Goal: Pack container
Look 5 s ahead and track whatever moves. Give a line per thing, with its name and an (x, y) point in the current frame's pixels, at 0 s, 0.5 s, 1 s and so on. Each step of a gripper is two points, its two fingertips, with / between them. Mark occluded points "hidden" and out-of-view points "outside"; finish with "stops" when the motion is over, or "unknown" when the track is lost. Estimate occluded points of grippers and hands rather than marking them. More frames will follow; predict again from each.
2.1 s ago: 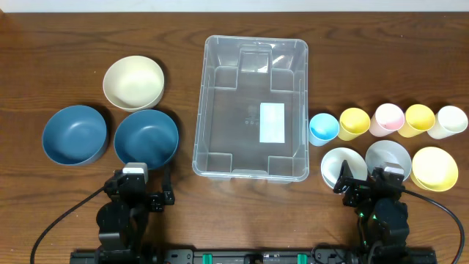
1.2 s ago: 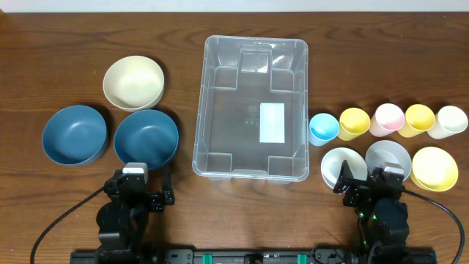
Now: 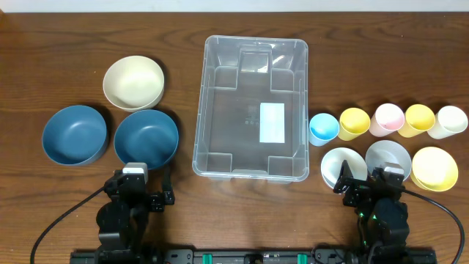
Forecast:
dark blue bowl: (147, 139) (147, 139) (147, 139) (147, 139) (147, 139) (143, 143) (134, 153) (140, 111) (234, 75) (247, 73) (246, 81)
robot's left gripper: (129, 166)/(167, 167) (127, 162)/(166, 163) (114, 154)/(154, 150) (132, 141)/(169, 135) (151, 151)/(185, 149) (163, 151)/(179, 151) (166, 151)/(167, 151) (180, 107)/(180, 107) (263, 105)/(264, 106) (271, 98)/(271, 98) (256, 84)/(270, 103)

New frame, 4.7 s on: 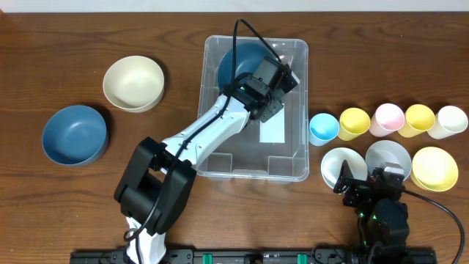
dark blue bowl: (248, 70) (245, 88) stops
dark blue bowl: (75, 135) (75, 135) (75, 135) (75, 135) (67, 139) (57, 143) (135, 88) (224, 63) (246, 76) (244, 84) (244, 84)
robot's left gripper: (267, 94)/(270, 98) (246, 78)/(267, 102) (73, 106)/(118, 97) (64, 135)/(100, 119) (87, 146)/(111, 136) (97, 144)/(97, 143) (152, 83)/(153, 83) (257, 86)/(258, 87) (248, 85)/(261, 106) (149, 69)/(178, 76) (198, 66)/(220, 72)

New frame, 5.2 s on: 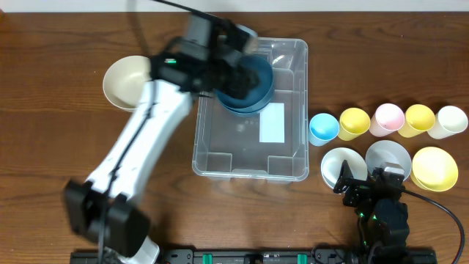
large cream bowl: (133, 84) (133, 84) (133, 84) (133, 84) (133, 84) (133, 84) (133, 85) (130, 93) (144, 65) (222, 68) (243, 79)
robot's left gripper: (241, 70)/(260, 82) (260, 99)/(274, 108) (265, 92)/(270, 95) (264, 92)/(268, 95) (265, 91)/(268, 93) (156, 60)/(182, 68) (143, 88)/(164, 91) (158, 100)/(159, 100) (167, 71)/(168, 71) (262, 101)/(263, 101) (261, 96)/(267, 106)

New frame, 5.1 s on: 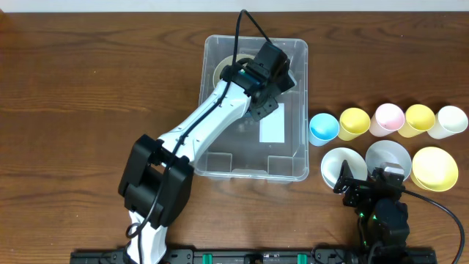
small yellow bowl: (434, 169) (434, 169) (434, 169) hidden hidden hidden hidden (434, 169) (440, 164) (455, 152) (361, 135)
robot's left gripper: (258, 95)/(265, 107) (221, 87)/(244, 108) (80, 94)/(130, 85) (76, 105)/(126, 94) stops
robot's right gripper: (345, 162)/(381, 169) (345, 162)/(381, 169) (344, 162)/(380, 169) (330, 166)/(361, 171) (361, 142)/(401, 156) (413, 150)/(439, 187) (437, 155)/(451, 193) (437, 161)/(441, 190) (433, 183)/(434, 195) (464, 175)/(464, 175) (369, 121)/(369, 121)

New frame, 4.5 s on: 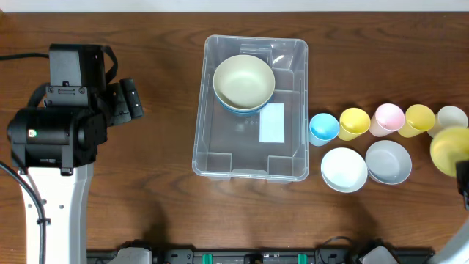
small yellow bowl: (455, 152) (361, 135) (268, 119) (242, 124) (232, 134) stops
small grey bowl: (388, 162) (388, 162) (388, 162) (388, 162) (388, 162) (388, 162) (388, 162) (388, 162) (392, 157) (387, 132) (286, 114)
robot's right gripper: (464, 175)/(464, 175) (369, 121)/(369, 121) (279, 116)/(279, 116) (246, 133)/(246, 133) (238, 126)/(251, 126) (368, 80)/(392, 95) (414, 132)/(432, 158) (396, 161)/(409, 183) (401, 178)/(402, 179) (411, 143)/(411, 143) (287, 118)/(287, 118)

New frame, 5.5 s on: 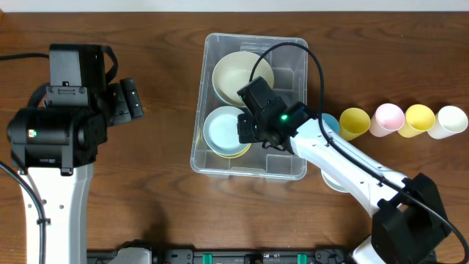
small white bowl: (344, 170) (344, 170) (344, 170) (344, 170) (345, 170) (339, 167) (292, 153) (245, 139) (227, 134) stops
robot's right gripper: (247, 130)/(247, 130) (249, 122)/(265, 122) (387, 120)/(411, 141) (360, 161)/(381, 180) (353, 176)/(365, 188) (368, 181)/(368, 181) (333, 130)/(333, 130) (247, 125)/(247, 125) (257, 116)/(282, 117) (436, 96)/(459, 127) (466, 108)/outside

